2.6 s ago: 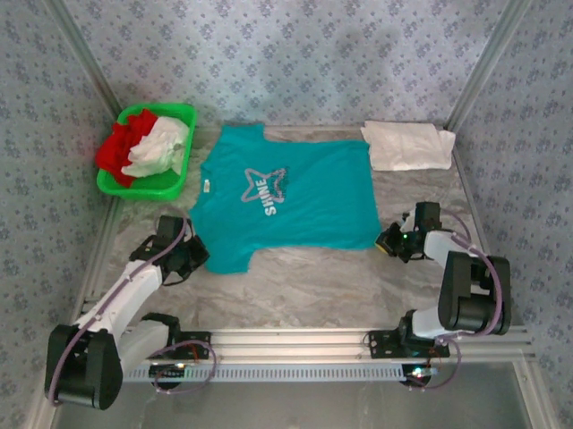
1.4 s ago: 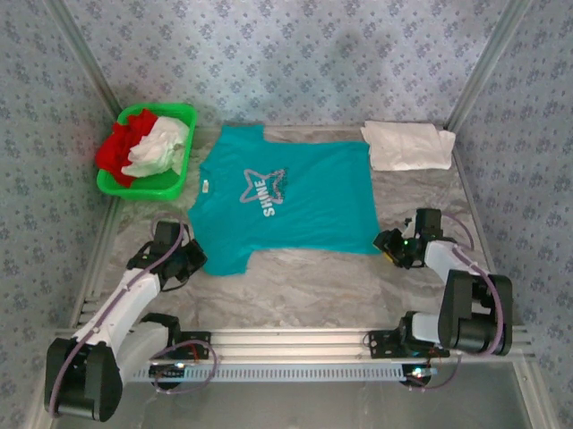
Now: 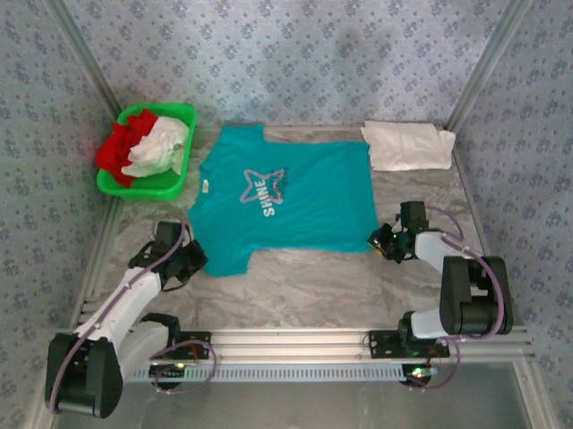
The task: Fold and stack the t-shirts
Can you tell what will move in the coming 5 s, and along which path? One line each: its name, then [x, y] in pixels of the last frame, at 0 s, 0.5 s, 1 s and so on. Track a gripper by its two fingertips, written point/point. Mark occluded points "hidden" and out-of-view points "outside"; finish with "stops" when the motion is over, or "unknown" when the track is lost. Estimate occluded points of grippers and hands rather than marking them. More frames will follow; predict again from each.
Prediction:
robot's left gripper: [203, 259]/[203, 259] [200, 257]/[200, 257] [195, 260]/[195, 260] [203, 231]/[203, 231] [205, 218]/[205, 218] [203, 218]/[203, 218] [203, 214]/[203, 214] [204, 211]/[204, 211] [203, 205]/[206, 204] [192, 193]/[206, 187] [204, 226]/[215, 221]
robot's right gripper: [369, 242]/[375, 247] [375, 238]/[375, 239] [377, 259]/[378, 259] [380, 239]/[380, 239] [377, 232]/[377, 232] [377, 227]/[377, 227] [375, 222]/[376, 223] [375, 221]/[376, 221] [372, 210]/[376, 213] [374, 186]/[381, 192] [369, 224]/[372, 226]

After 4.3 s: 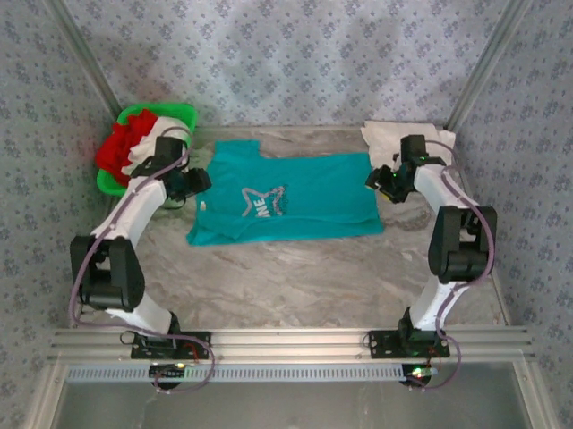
robot's left gripper: [191, 190]/[205, 184] [200, 226]/[212, 221] [205, 224]/[216, 219] [203, 224]/[215, 219] [216, 234]/[228, 227] [224, 229]/[225, 229] [223, 212]/[223, 212] [233, 183]/[236, 183] [218, 180]/[232, 178] [223, 204]/[233, 202] [220, 204]/[232, 204]
robot's right gripper: [369, 186]/[381, 195] [371, 220]/[374, 222] [368, 215]/[370, 217] [368, 192]/[370, 194] [366, 189]/[368, 192] [365, 190]/[368, 192] [365, 190]/[368, 192] [365, 190]/[368, 193] [362, 192]/[367, 195] [359, 194]/[364, 198] [359, 195]/[364, 198]

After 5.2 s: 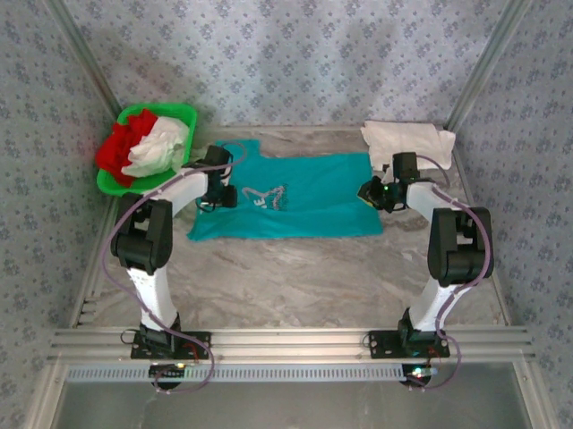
teal t-shirt with star print: [283, 192] [283, 192] [283, 192] [283, 192] [283, 192] [283, 192] [282, 193] [283, 194] [284, 194] [284, 198] [283, 212]
robot's left gripper: [220, 203]/[231, 203] [226, 206]/[226, 206] [228, 184]/[238, 185] [209, 164]/[229, 165] [196, 225]/[212, 221] [202, 230]/[207, 228] [198, 228]/[198, 228] [191, 231]/[202, 226] [209, 206]/[214, 204] [221, 222]/[223, 221] [214, 245]/[219, 243]
robot's right gripper: [359, 195]/[364, 199] [361, 196]/[366, 200] [361, 198]/[366, 202] [362, 198]/[367, 202] [370, 206]/[378, 211] [370, 210]/[382, 219] [375, 217]/[375, 217] [375, 215]/[382, 221] [364, 199]/[365, 199] [357, 215]/[357, 215] [368, 242]/[368, 243]

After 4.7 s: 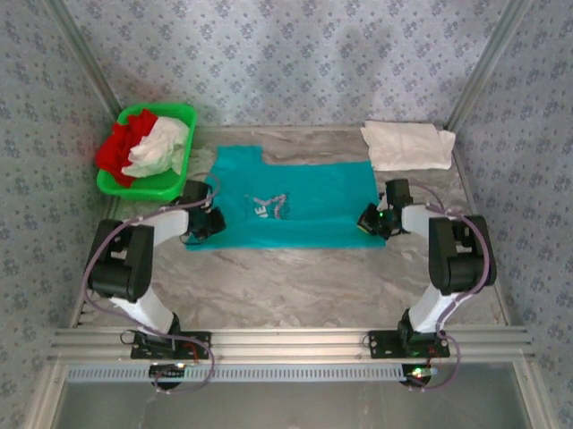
teal t-shirt with star print: [285, 201] [282, 219] [282, 219] [282, 219] [287, 225] [293, 231] [294, 232] [294, 231] [294, 231] [293, 228] [292, 225]
robot's left gripper: [219, 228]/[221, 227] [212, 227]/[222, 222] [229, 161]/[237, 159] [234, 192]/[239, 190] [247, 209]/[252, 208] [225, 164]/[239, 159] [224, 184]/[239, 181] [231, 181]/[242, 178] [239, 174]/[239, 174] [236, 164]/[236, 164] [236, 151]/[236, 151]
robot's right gripper: [359, 225]/[360, 225] [373, 225]/[373, 225] [353, 166]/[353, 167] [350, 192]/[350, 192] [369, 206]/[369, 206] [372, 199]/[372, 200] [368, 194]/[368, 194] [367, 194]/[367, 195] [373, 186]/[375, 188] [375, 183]/[381, 188] [376, 182]/[384, 188]

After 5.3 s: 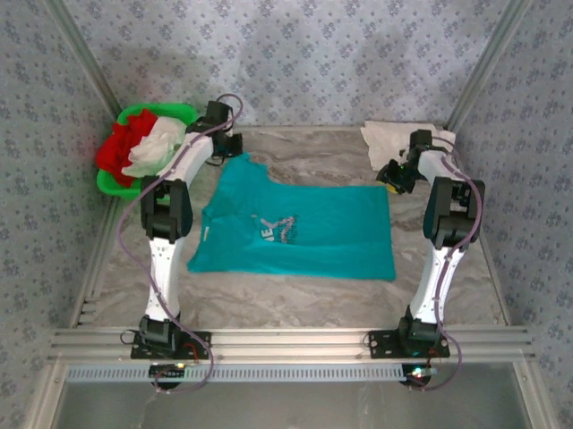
teal t-shirt with star print: [291, 224] [289, 222] [289, 222] [289, 222] [289, 220] [289, 211] [286, 198] [286, 202] [287, 208] stops
robot's left gripper: [235, 151]/[235, 151] [231, 151]/[231, 151] [231, 153]/[231, 153] [231, 154]/[231, 154] [229, 158]/[229, 157] [225, 145]/[225, 145] [225, 139]/[226, 139] [220, 160]/[220, 160] [213, 169]/[213, 169] [210, 173]/[210, 173] [210, 176]/[210, 175]
robot's right gripper: [379, 182]/[388, 188] [379, 186]/[386, 191] [376, 183]/[382, 188] [372, 179]/[374, 180] [372, 181]/[373, 181] [373, 160]/[373, 160] [371, 155]/[372, 156] [376, 156]/[377, 157] [380, 168]/[380, 168] [382, 171]/[382, 172] [382, 174]/[382, 174]

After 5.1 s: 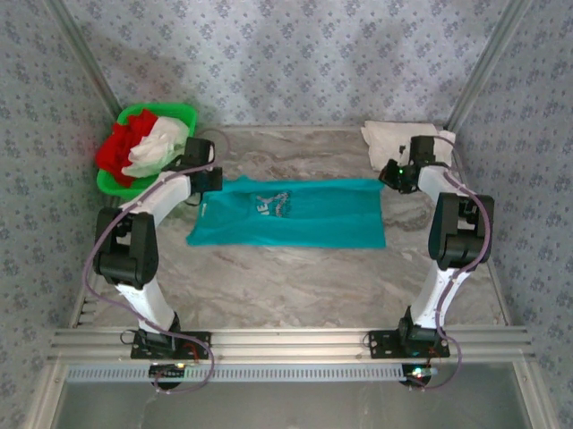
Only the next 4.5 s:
robot's left gripper: [211, 180]/[211, 180] [211, 198]/[211, 198] [198, 215]/[211, 214] [217, 176]/[234, 177] [234, 181]/[244, 183] [243, 185]/[243, 185] [234, 176]/[248, 179] [239, 185]/[247, 187] [242, 189]/[243, 189] [239, 191]/[239, 191]
robot's right gripper: [381, 178]/[382, 178] [380, 192]/[381, 192] [378, 208]/[383, 212] [362, 179]/[363, 179] [356, 197]/[357, 197] [359, 193]/[359, 194] stops

